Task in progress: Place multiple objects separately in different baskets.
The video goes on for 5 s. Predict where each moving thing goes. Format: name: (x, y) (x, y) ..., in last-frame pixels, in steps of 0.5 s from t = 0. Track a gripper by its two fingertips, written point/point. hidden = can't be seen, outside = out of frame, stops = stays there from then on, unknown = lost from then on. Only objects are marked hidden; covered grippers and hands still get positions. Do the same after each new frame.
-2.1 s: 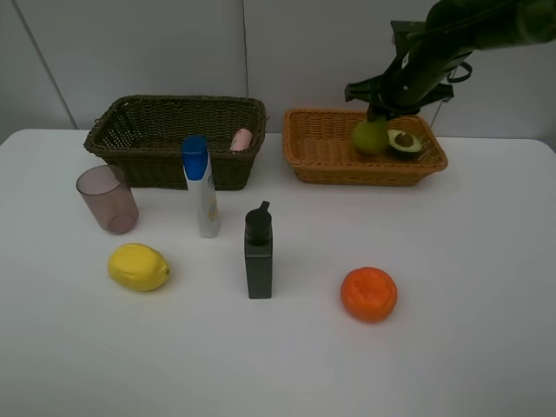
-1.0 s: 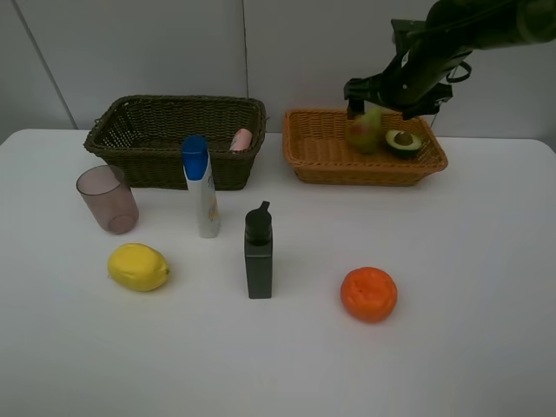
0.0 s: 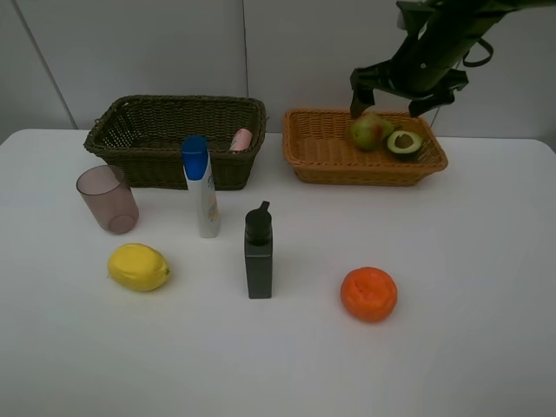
robot gripper: (354, 117)/(412, 116) (358, 152)/(419, 150) (362, 200)/(425, 199) (350, 241)/(414, 236) (342, 265)/(407, 257) (334, 281)/(400, 273) (332, 293)/(398, 284) (333, 300)/(400, 290) (334, 301)/(400, 292) (336, 301)/(398, 292) (340, 299)/(393, 293)

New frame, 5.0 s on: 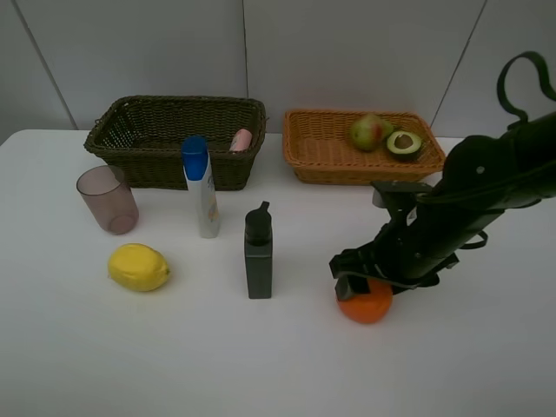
orange fruit: (364, 296) (362, 295) (364, 297) (363, 286) (358, 228) (353, 160) (348, 147) (343, 133) (339, 124) stops
robot gripper: (340, 299)/(393, 293) (338, 298)/(391, 293) (339, 299)/(392, 294) (339, 288)/(393, 282) (333, 231)/(389, 225) (328, 162)/(384, 157) (325, 147)/(375, 143) (323, 131)/(367, 129) (320, 121)/(361, 120) stops

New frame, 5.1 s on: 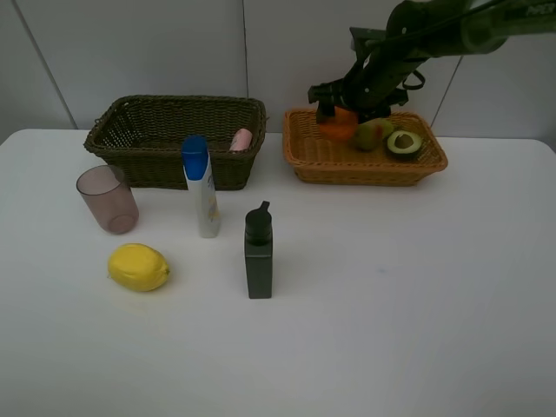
orange fruit: (337, 123) (329, 133) (317, 141) (317, 141) (317, 141) (317, 141) (317, 141) (317, 141) hidden (317, 141) hidden
robot gripper: (319, 121)/(360, 121) (316, 122)/(368, 120) (317, 123)/(369, 121) (315, 124)/(368, 124) (318, 106)/(373, 106) (302, 100)/(362, 99) (263, 121)/(328, 117) (231, 145)/(307, 139) (228, 185)/(306, 180) (230, 220)/(304, 217) (234, 245)/(305, 241)

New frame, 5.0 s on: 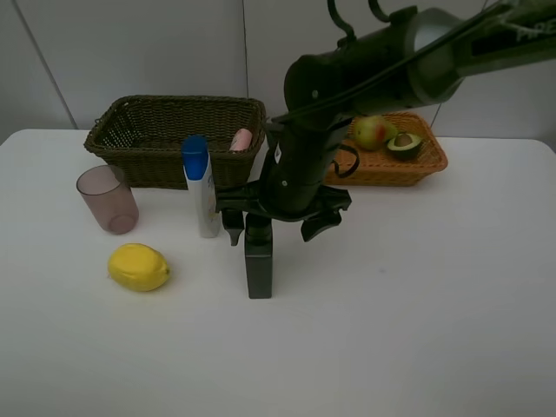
black pump bottle: (259, 253) (259, 253) (259, 253) (267, 254) (275, 255) (275, 255) (275, 253) (277, 239) (282, 195) (275, 148) (258, 108)
robot gripper: (234, 245)/(305, 241) (234, 248)/(305, 242) (234, 248)/(305, 242) (248, 247)/(292, 244) (257, 247)/(286, 244) (257, 247)/(286, 244) (257, 244)/(286, 242) (259, 230)/(289, 228) (263, 183)/(294, 182) (259, 139)/(287, 138) (247, 103)/(270, 104)

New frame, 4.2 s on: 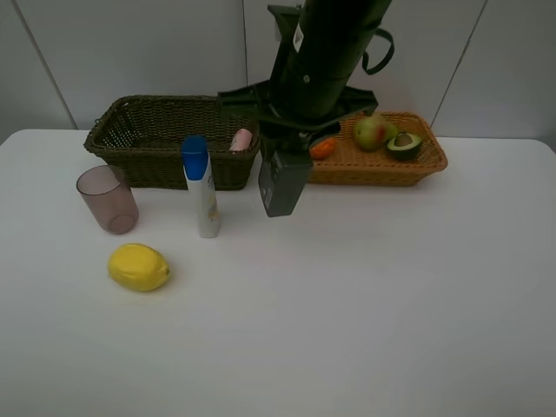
black pump bottle: (285, 172) (268, 132) (251, 93) (237, 67) (234, 90) (232, 111) (232, 118) (232, 119) (222, 129) (209, 141) (204, 145)
robot gripper: (266, 160)/(297, 158) (254, 124)/(280, 124) (243, 89)/(263, 90) (233, 68)/(248, 69) (230, 91)/(245, 93) (229, 113)/(244, 113) (229, 121)/(244, 121) (229, 122)/(244, 122) (225, 119)/(252, 116) (219, 115)/(262, 110) (226, 86)/(280, 81)

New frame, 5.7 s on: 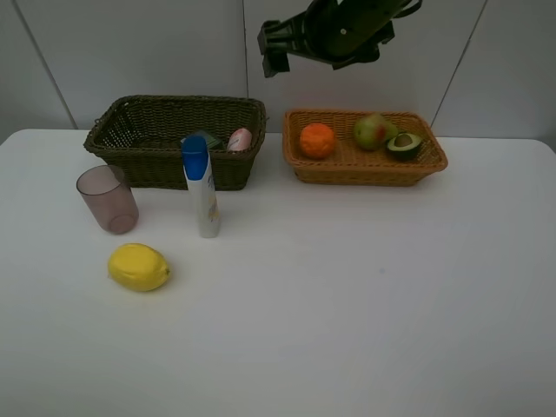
robot gripper: (267, 76)/(335, 69) (342, 120)/(422, 107) (436, 189)/(527, 174) (502, 252)/(554, 243) outside outside outside outside outside outside outside

